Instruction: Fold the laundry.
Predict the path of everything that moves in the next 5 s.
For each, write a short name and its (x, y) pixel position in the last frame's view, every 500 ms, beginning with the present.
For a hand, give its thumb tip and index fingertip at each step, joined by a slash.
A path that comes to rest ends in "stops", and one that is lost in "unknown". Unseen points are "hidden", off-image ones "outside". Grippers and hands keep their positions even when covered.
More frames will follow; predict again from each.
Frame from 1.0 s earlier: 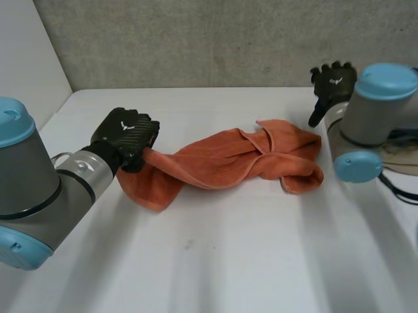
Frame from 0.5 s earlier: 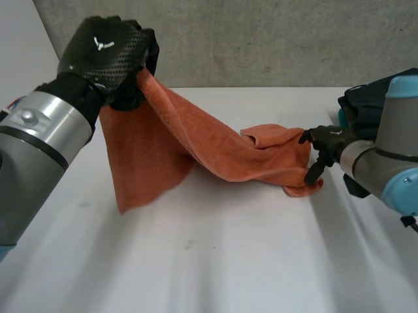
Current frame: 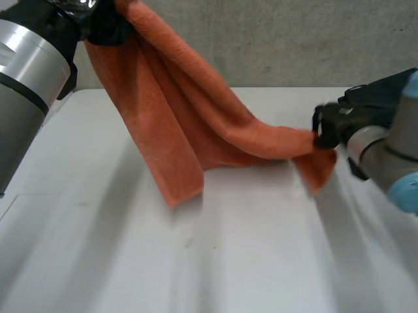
orange towel: (189, 114) (221, 128) (220, 107) (219, 117) (219, 173) (220, 196) (219, 196) (223, 200) (232, 202) (225, 194) (223, 191)
left robot hand: (127, 26)/(131, 3) (95, 58)/(97, 41) (90, 80)/(91, 64) (87, 109)/(89, 92) (90, 159)/(96, 142) (95, 179)/(103, 161) (98, 177)/(106, 158) (97, 198)/(107, 177) (96, 215)/(110, 192) (109, 188)/(125, 148) (117, 181)/(134, 122)
right robot hand: (319, 145)/(315, 130) (371, 92)/(364, 75) (354, 78)/(348, 61) (341, 96)/(334, 79) (329, 138)/(319, 123) (333, 188)/(320, 156) (342, 220)/(330, 182) (369, 220)/(358, 199) (382, 195)/(367, 177) (342, 160)/(326, 127) (357, 183)/(338, 144)

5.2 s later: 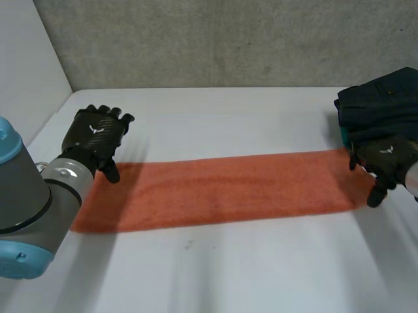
orange towel: (223, 191) (225, 190) (291, 201) (251, 203) (221, 206) (205, 207) (205, 207) (205, 207) (205, 207) (195, 196) (206, 140)
left robot hand: (116, 180)/(133, 118) (118, 182)/(135, 120) (116, 182)/(133, 118) (154, 178)/(174, 113) (166, 173)/(186, 105) (140, 164)/(154, 93) (186, 228)/(195, 168) (186, 187)/(214, 123) (225, 192)/(284, 127) (224, 192)/(281, 128) (217, 163)/(271, 93)
right robot hand: (372, 204)/(353, 167) (379, 198)/(368, 183) outside outside (241, 225)/(216, 171) (186, 233)/(159, 189) (237, 225)/(216, 172) (248, 214)/(225, 160) (219, 231)/(204, 207) (214, 212)/(201, 191) (230, 153)/(219, 130)

